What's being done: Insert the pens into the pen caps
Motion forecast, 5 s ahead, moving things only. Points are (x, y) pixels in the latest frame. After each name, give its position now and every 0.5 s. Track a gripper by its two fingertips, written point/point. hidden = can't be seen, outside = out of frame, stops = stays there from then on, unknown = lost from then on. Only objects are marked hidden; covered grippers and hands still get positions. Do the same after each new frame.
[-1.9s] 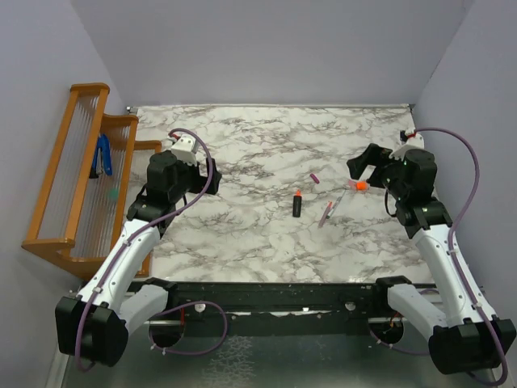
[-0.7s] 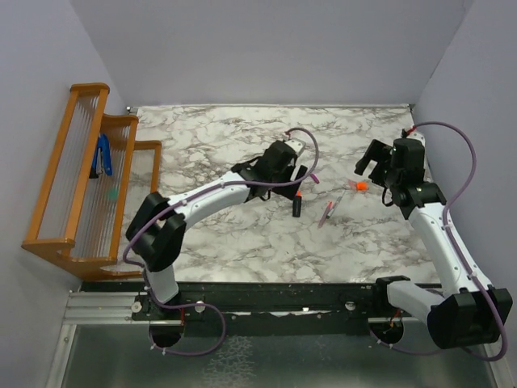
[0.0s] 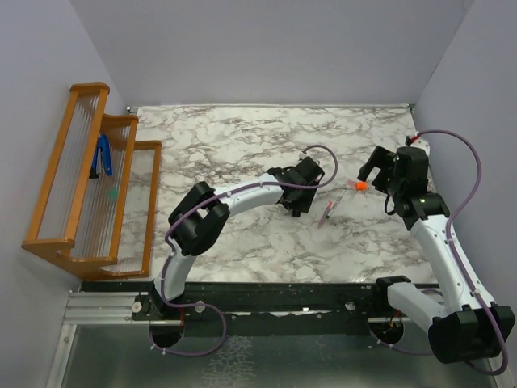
black highlighter with orange tip: (297, 204) hidden hidden hidden (312, 192) (319, 186) (323, 187) (323, 188) (318, 192) (313, 195) (313, 195)
robot's left gripper: (289, 204)/(304, 210) (292, 212)/(299, 215) (291, 215)/(291, 215) (295, 205)/(295, 205) (307, 205)/(308, 205) (315, 200)/(316, 200) (320, 200)/(321, 201) (316, 200)/(329, 211) (298, 200)/(309, 211) (312, 215)/(312, 218) (313, 211)/(312, 215)
robot's right gripper: (364, 169)/(391, 181) (365, 169)/(393, 181) (363, 173)/(390, 185) (332, 179)/(348, 183) (326, 176)/(337, 178) (322, 179)/(331, 181) (324, 181)/(327, 181) (324, 181)/(326, 181) (318, 183)/(319, 183) (315, 187)/(315, 187) (314, 188)/(315, 188)

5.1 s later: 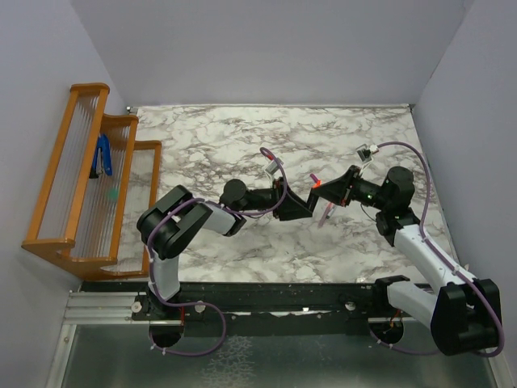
black highlighter with orange tip: (313, 196) (311, 198) (310, 198) (307, 199) (296, 199) (275, 187) (270, 197) (269, 200) stops
robot's left gripper: (313, 209)/(313, 213) (312, 206)/(313, 210) (314, 209)/(314, 211) (314, 211)/(314, 211) (299, 207)/(299, 208) (277, 197)/(277, 197) (271, 207)/(271, 208) (269, 210)/(269, 210) stops
robot's right gripper: (314, 189)/(315, 188) (311, 191)/(312, 191) (310, 192)/(311, 192) (307, 193)/(317, 188) (331, 162)/(353, 169) (346, 162)/(374, 158) (344, 183)/(357, 164) (355, 188)/(365, 172) (356, 193)/(363, 183) (358, 193)/(365, 184) (357, 189)/(364, 180)

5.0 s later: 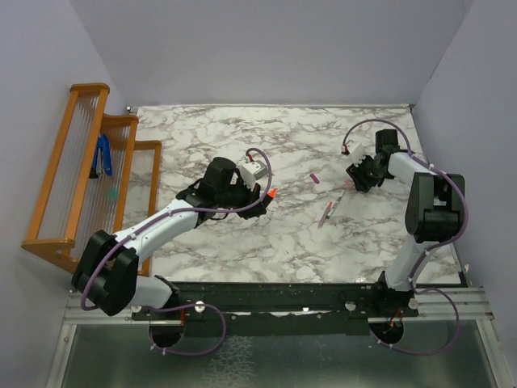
orange highlighter cap: hidden hidden (361, 185) (361, 185) (361, 185) (361, 185) (361, 185) (361, 185) (360, 186) (357, 182) (324, 158)
robot's right gripper: (357, 189)/(364, 180) (355, 187)/(363, 179) (351, 185)/(361, 178) (352, 183)/(362, 177) (352, 182)/(361, 177) (352, 183)/(363, 177) (353, 184)/(364, 178) (354, 185)/(363, 180) (354, 185)/(360, 182) (351, 185)/(357, 182) (319, 157)/(324, 152)

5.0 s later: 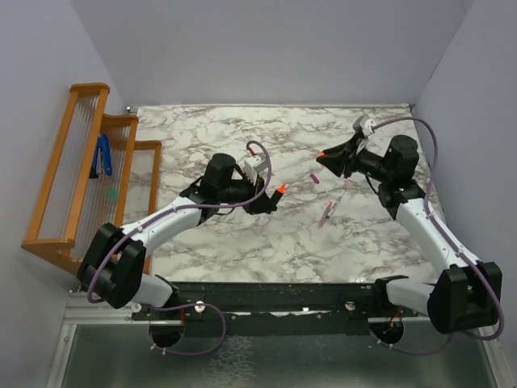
black highlighter with orange tip: (275, 197) (286, 179) (288, 163) (295, 157) (299, 157) (299, 156) (297, 157) (295, 155) (294, 155) (291, 156) (287, 157)
orange highlighter cap: (322, 156) (324, 138) (305, 143) (307, 138) (307, 136) (304, 138) (300, 142) (299, 143) (297, 144) (295, 146) (291, 146)
robot's left gripper: (277, 207)/(277, 208) (286, 189)/(287, 190) (290, 172)/(291, 172) (298, 166)/(299, 167) (303, 167)/(304, 167) (301, 166)/(302, 166) (300, 165)/(301, 166) (298, 164)/(299, 164) (297, 162)/(298, 162) (293, 161)/(294, 161) (290, 161)/(290, 161)
robot's right gripper: (318, 157)/(322, 152) (321, 130)/(325, 128) (304, 134)/(310, 134) (307, 129)/(313, 130) (307, 127)/(314, 128) (305, 128)/(312, 129) (299, 131)/(306, 132) (298, 135)/(305, 135) (296, 136)/(303, 136) (296, 138)/(302, 139) (293, 140)/(299, 141)

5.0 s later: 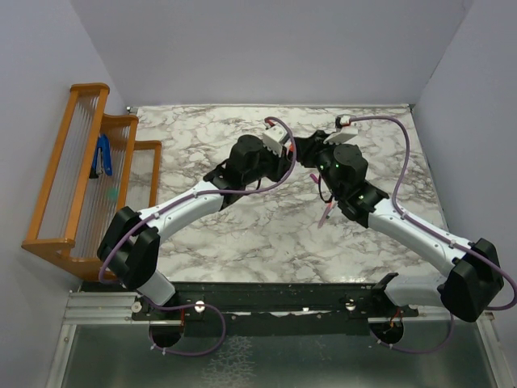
black highlighter with orange tip: (287, 157) (283, 156) (267, 125) (264, 118) (269, 141) (272, 152) (274, 153) (276, 155) (277, 153) (278, 150) (276, 148)
orange highlighter cap: (292, 146) (288, 145) (272, 109) (267, 103) (272, 128) (276, 141) (277, 142) (279, 144) (280, 142) (281, 139) (279, 136)
robot's left gripper: (290, 161)/(291, 161) (285, 159)/(286, 160) (265, 118)/(266, 118) (264, 122)/(265, 123) (270, 147)/(271, 147) (276, 163)/(276, 164) (277, 164)/(277, 165) (279, 165)/(279, 165) (280, 163)/(280, 163) (281, 157)/(281, 158) (280, 153)/(280, 154)
robot's right gripper: (293, 140)/(299, 140) (289, 140)/(296, 141) (279, 176)/(279, 176) (283, 171)/(297, 169) (282, 149)/(292, 135) (278, 141)/(281, 125) (275, 143)/(277, 130) (274, 139)/(275, 134) (275, 139)/(275, 134) (275, 136)/(275, 131) (273, 135)/(275, 129)

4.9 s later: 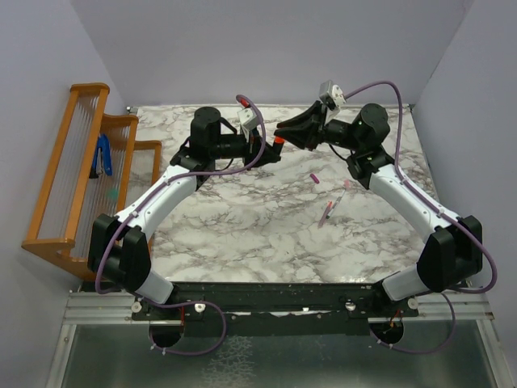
black highlighter with orange tip: (276, 148) (273, 146) (269, 147) (267, 147) (264, 147) (259, 151) (254, 162) (248, 160) (232, 164) (222, 186) (220, 195)
orange highlighter cap: (279, 137) (276, 134) (271, 135) (269, 135) (268, 135) (262, 139) (258, 149) (254, 149) (237, 153) (226, 177) hidden
robot's left gripper: (280, 154)/(280, 154) (276, 153)/(277, 154) (272, 154)/(272, 155) (270, 152)/(270, 153) (267, 152)/(268, 152) (262, 156)/(263, 156) (256, 173)/(256, 174) (252, 165)/(252, 166) (232, 170)/(232, 170) (220, 198)/(220, 198) (218, 199)/(223, 200)
robot's right gripper: (274, 135)/(275, 129) (270, 136)/(271, 131) (265, 140)/(266, 134) (263, 141)/(264, 135) (261, 142)/(262, 136) (256, 144)/(257, 139) (252, 159)/(253, 154) (251, 141)/(254, 135) (284, 141)/(293, 135) (297, 160)/(309, 156) (318, 183)/(329, 183)

